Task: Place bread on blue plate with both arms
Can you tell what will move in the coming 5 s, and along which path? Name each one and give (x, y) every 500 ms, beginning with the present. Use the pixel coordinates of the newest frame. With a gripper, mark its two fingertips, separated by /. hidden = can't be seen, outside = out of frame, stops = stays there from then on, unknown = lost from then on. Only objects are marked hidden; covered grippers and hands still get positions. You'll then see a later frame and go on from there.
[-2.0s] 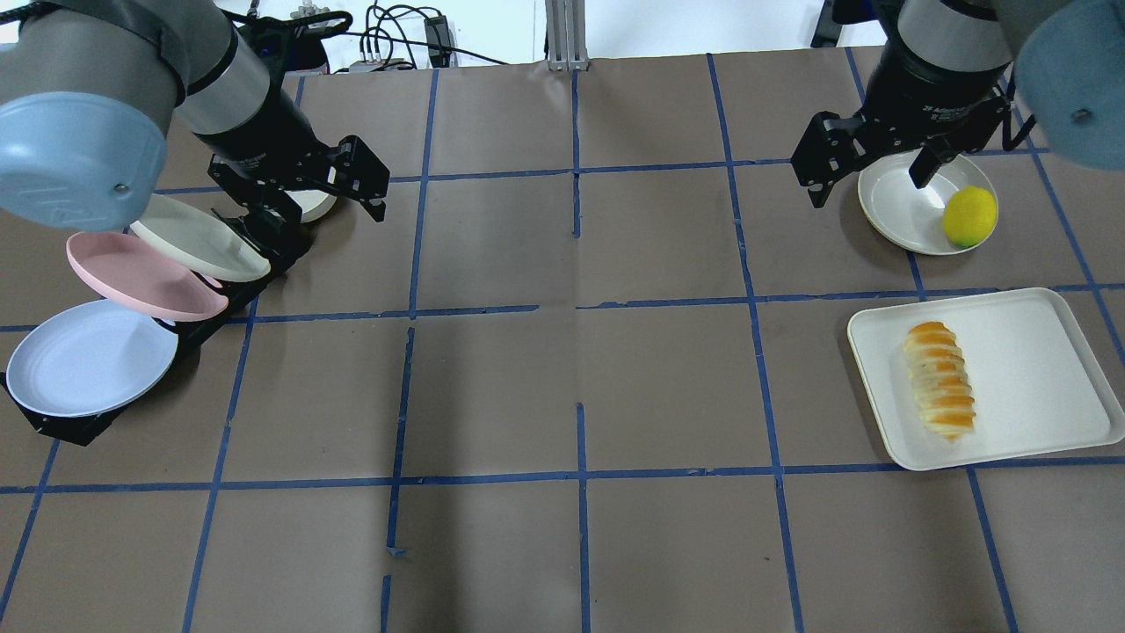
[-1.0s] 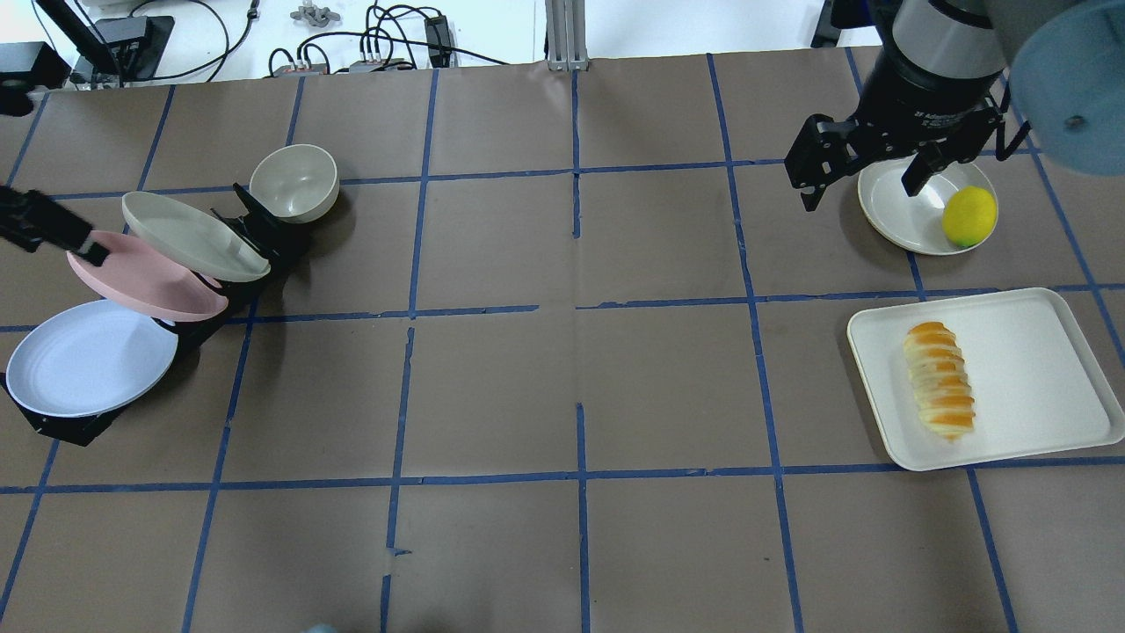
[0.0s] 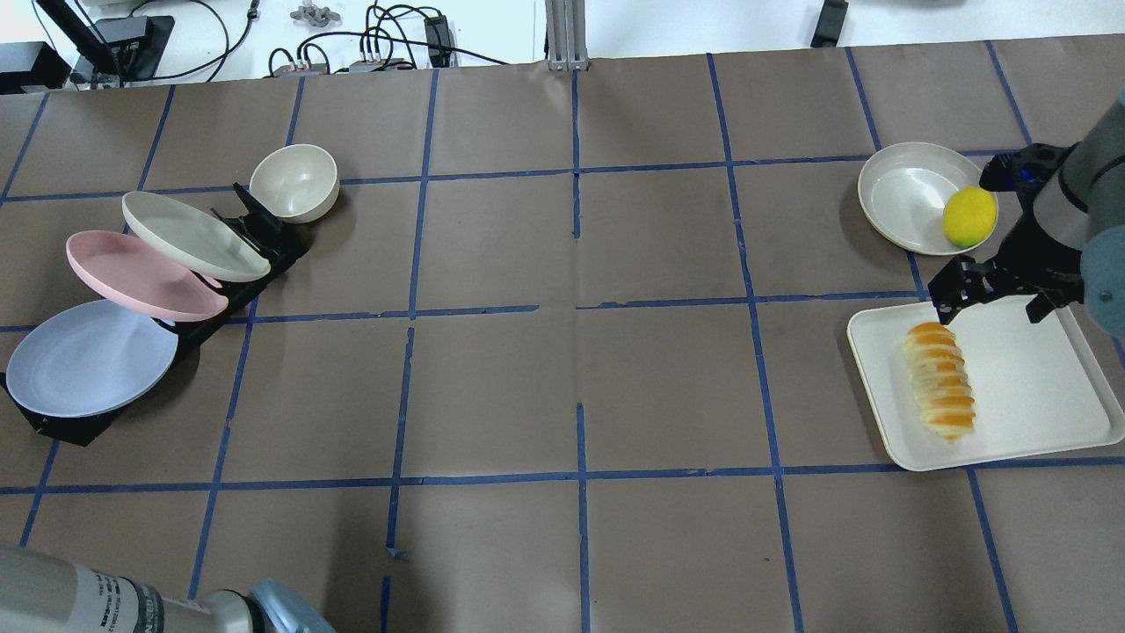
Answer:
blue plate: (91, 357) (91, 357) (91, 357) (88, 354) (78, 345) (48, 336) (56, 333) (235, 274) (454, 261) (547, 270) (581, 270)
striped bread roll: (939, 380) (939, 380) (939, 380) (939, 380) (939, 380) (939, 380) (939, 380) (938, 380) (932, 380) (930, 378) (921, 348)
robot's left gripper: outside (10, 327)/(37, 335) (46, 331)/(71, 336) (60, 332)/(75, 336) (47, 311)/(50, 312) (0, 295)/(3, 296) outside (188, 242)/(192, 241) (393, 237)/(398, 236) (489, 262)/(495, 260) (509, 264)/(514, 262)
robot's right gripper: (943, 316)/(1026, 315) (941, 335)/(1022, 337) (950, 327)/(1027, 334) (965, 337)/(1041, 353) (952, 346)/(1025, 367) (938, 348)/(1010, 370) (919, 337)/(989, 360) (906, 342)/(973, 363) (895, 365)/(958, 386) (913, 369)/(941, 378) (915, 345)/(927, 348)

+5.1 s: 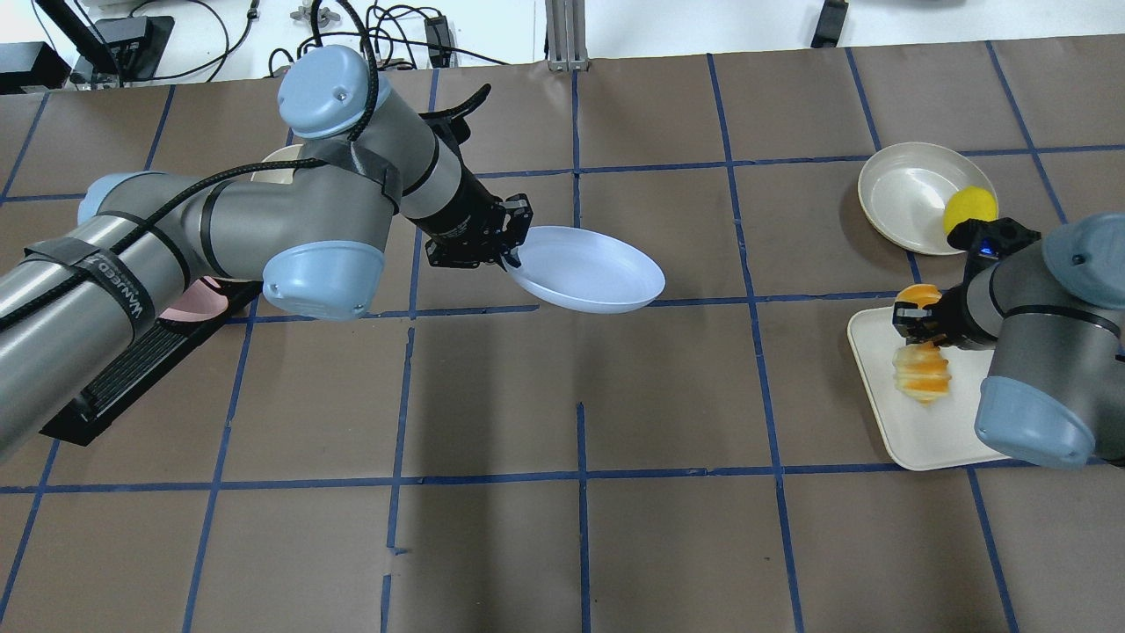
blue plate: (584, 269) (574, 311) (568, 328) stops
striped bread roll: (919, 343) (864, 306) (768, 292) (640, 292) (590, 294) (582, 305) stops
robot's left gripper: (511, 265)/(516, 262) (486, 270)/(529, 254) (387, 257)/(451, 249) (274, 273)/(347, 270) (187, 274)/(276, 271) (138, 268)/(231, 259) (146, 260)/(235, 244) (171, 262)/(257, 242) (204, 266)/(291, 249) (243, 278)/(333, 262) (238, 287)/(330, 276)
robot's right gripper: (910, 338)/(922, 341) (863, 294)/(872, 295) (760, 293)/(770, 293) (635, 286)/(644, 286) (572, 287)/(580, 287) (574, 300)/(582, 300) (557, 301)/(598, 302) (550, 295)/(614, 296) (614, 234)/(690, 235) (732, 148)/(818, 135) (785, 147)/(875, 130)

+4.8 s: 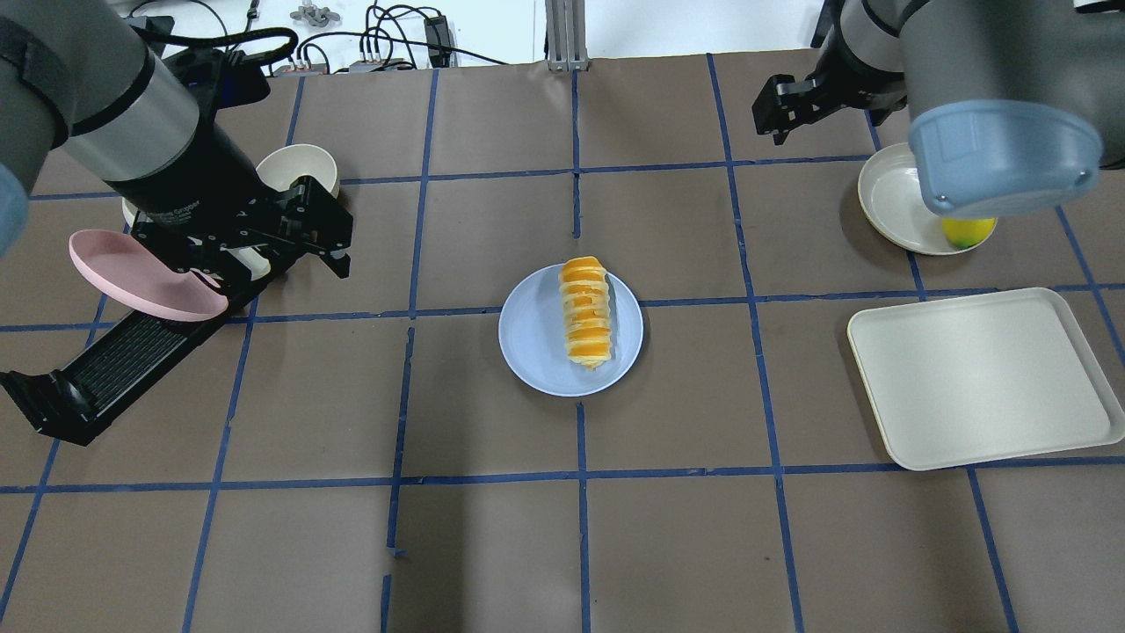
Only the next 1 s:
robot's left gripper: (251, 285)/(342, 271) (226, 276)/(320, 266) (234, 271)/(327, 259)
robot's right gripper: (777, 135)/(866, 119) (786, 198)/(877, 183) (802, 236)/(899, 222)

